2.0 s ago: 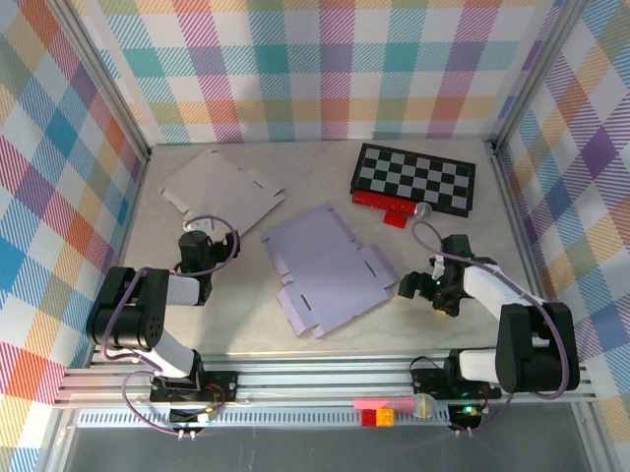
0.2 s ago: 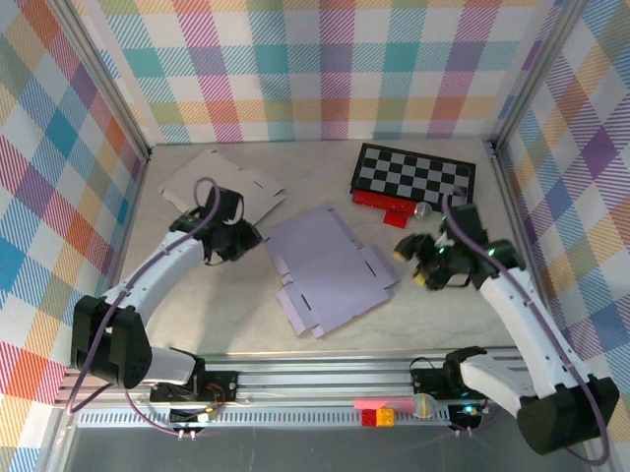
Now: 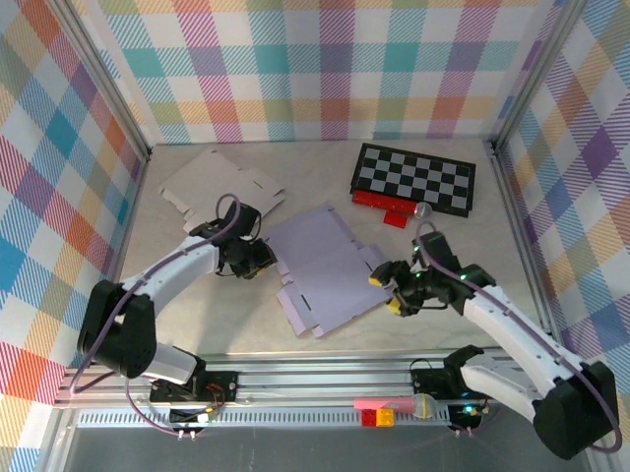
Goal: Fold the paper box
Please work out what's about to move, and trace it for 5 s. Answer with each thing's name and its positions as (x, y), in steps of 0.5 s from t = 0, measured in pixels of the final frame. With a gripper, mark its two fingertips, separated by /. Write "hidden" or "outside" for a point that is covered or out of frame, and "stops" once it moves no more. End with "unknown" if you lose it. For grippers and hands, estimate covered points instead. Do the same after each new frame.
lavender paper box: (328, 270) (328, 270) (323, 265) (321, 262) (321, 250) (341, 204) (339, 208) (337, 213) (358, 243) (357, 251) (344, 249)
robot's left gripper: (263, 269)/(271, 263) (276, 274)/(282, 270) (280, 278)/(285, 275) (283, 280)/(287, 278) (284, 277)/(290, 273) (257, 218)/(276, 208) (240, 218)/(257, 204) (238, 226)/(255, 212) (240, 233)/(257, 220) (245, 235)/(262, 222) (272, 248)/(296, 246)
robot's right gripper: (372, 281)/(386, 300) (358, 296)/(369, 315) (346, 291)/(356, 308) (346, 283)/(352, 295) (347, 270)/(347, 270) (354, 192)/(354, 192) (340, 176)/(340, 177) (335, 172)/(336, 172) (360, 216)/(360, 216) (342, 207)/(342, 207) (334, 210)/(334, 210)

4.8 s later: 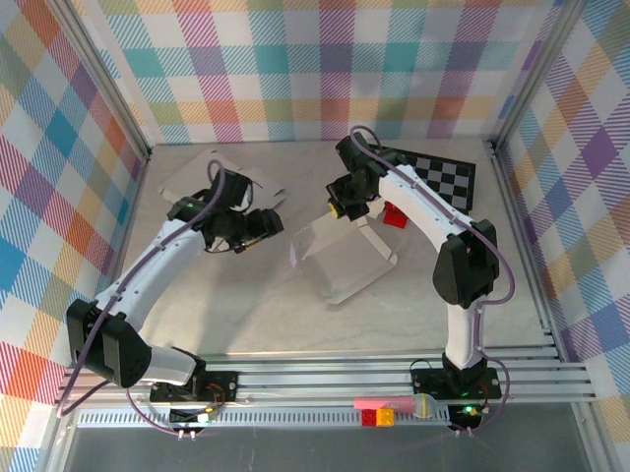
robot's left gripper: (257, 241)/(278, 231) (268, 250)/(295, 256) (288, 249)/(288, 249) (293, 251)/(293, 251) (294, 253)/(294, 253) (295, 252)/(295, 252) (294, 251)/(296, 252) (257, 228)/(280, 225) (252, 242)/(271, 235) (257, 258)/(266, 256) (258, 261)/(265, 259)
robot's right gripper: (335, 211)/(335, 211) (334, 209)/(334, 209) (334, 209)/(336, 213) (332, 204)/(337, 211) (333, 199)/(341, 211) (334, 204)/(339, 211) (336, 206)/(336, 206) (345, 224)/(345, 224) (330, 206)/(330, 206) (331, 224)/(331, 224) (328, 207)/(328, 207)

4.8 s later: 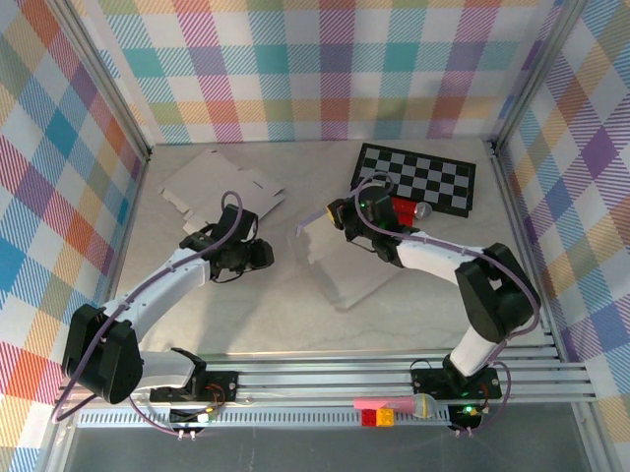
robot's left gripper: (260, 260)/(269, 258) (260, 263)/(265, 262) (271, 254)/(279, 256) (285, 251)/(292, 254) (291, 253)/(299, 257) (297, 248)/(306, 253) (303, 253)/(313, 258) (306, 255)/(314, 259) (307, 255)/(315, 258) (308, 253)/(316, 255) (308, 251)/(315, 251)
robot's right gripper: (328, 207)/(328, 208) (325, 212)/(325, 212) (323, 211)/(323, 211) (323, 211)/(323, 211) (325, 211)/(325, 211) (324, 211)/(324, 211) (325, 211)/(325, 212) (329, 215)/(329, 215) (333, 218)/(333, 219) stops

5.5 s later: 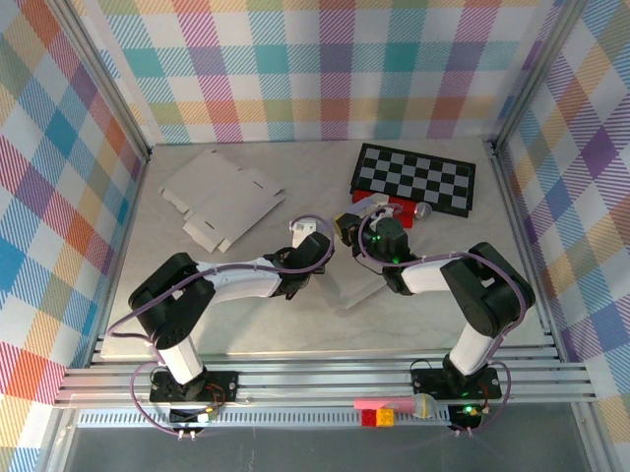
lavender paper box: (356, 254) (354, 255) (349, 257) (334, 221) (335, 216) (335, 213) (334, 211) (334, 211) (334, 211) (337, 211) (341, 211)
robot's left gripper: (306, 249)/(312, 249) (307, 247)/(308, 247) (301, 234)/(302, 234) (279, 211)/(280, 211) (291, 212)/(292, 212) (297, 215)/(297, 215) stops
robot's right gripper: (334, 219)/(334, 219) (335, 219)/(335, 219) (349, 198)/(355, 223) (415, 152)/(423, 167) (391, 165)/(396, 172) (388, 171)/(392, 177) (380, 176)/(384, 181) (369, 176)/(376, 178) (367, 179)/(374, 179) (360, 183)/(370, 180) (364, 182)/(367, 180)

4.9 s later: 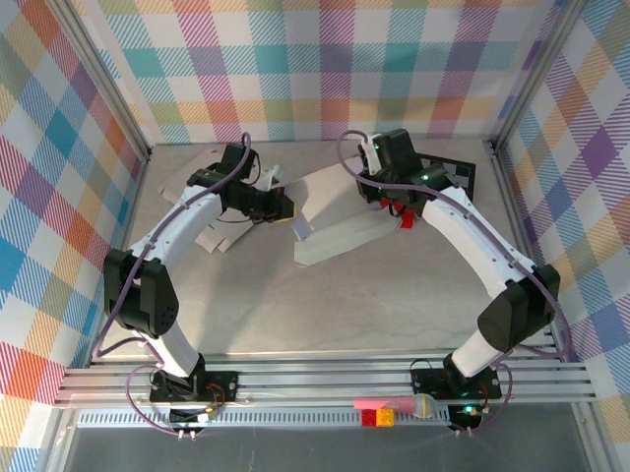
lavender paper box: (341, 210) (344, 211) (344, 213) (348, 211) (348, 211) (348, 211) (348, 211) (348, 211) (346, 223) (341, 253) (339, 260)
robot's left gripper: (295, 215)/(296, 215) (298, 218)/(299, 217) (301, 217)/(301, 217) (302, 217)/(303, 217) (305, 214)/(306, 214) (307, 214)/(307, 214) (306, 216)/(307, 216) (307, 215)/(308, 215) (303, 225)/(304, 224) (304, 256)/(307, 255) (307, 255)/(307, 255)
robot's right gripper: (362, 183)/(369, 180) (369, 180)/(369, 180) (373, 184)/(373, 184) (374, 184)/(379, 183) (381, 180)/(381, 180) (380, 181)/(380, 181) (374, 182)/(385, 180) (384, 179)/(384, 179) (378, 201)/(378, 201) (378, 240)/(379, 240) (379, 243)/(379, 243)

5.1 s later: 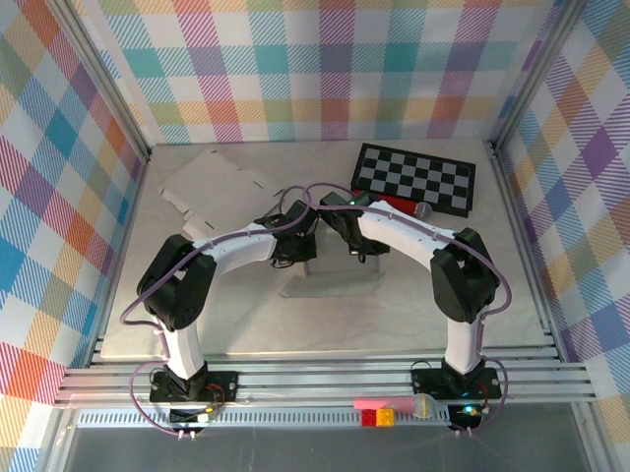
lavender paper box: (339, 261) (334, 262) (343, 255) (352, 249) (351, 250) (334, 265) (332, 265) (332, 265) (326, 266) (326, 253) (326, 239)
robot's left gripper: (305, 254)/(305, 254) (295, 254)/(306, 252) (306, 254)/(323, 254) (282, 231)/(297, 228) (265, 254)/(279, 249) (265, 281)/(277, 275) (272, 272)/(283, 267) (246, 256)/(254, 253) (240, 270)/(249, 267) (243, 283)/(252, 281) (241, 288)/(252, 286)
robot's right gripper: (378, 246)/(379, 246) (378, 251)/(378, 251) (379, 251)/(380, 251) (393, 262)/(393, 262) (375, 281)/(375, 282) (346, 292)/(352, 302) (328, 237)/(349, 251) (288, 243)/(308, 242) (295, 240)/(295, 240) (330, 209)/(330, 209) (341, 203)/(347, 216)

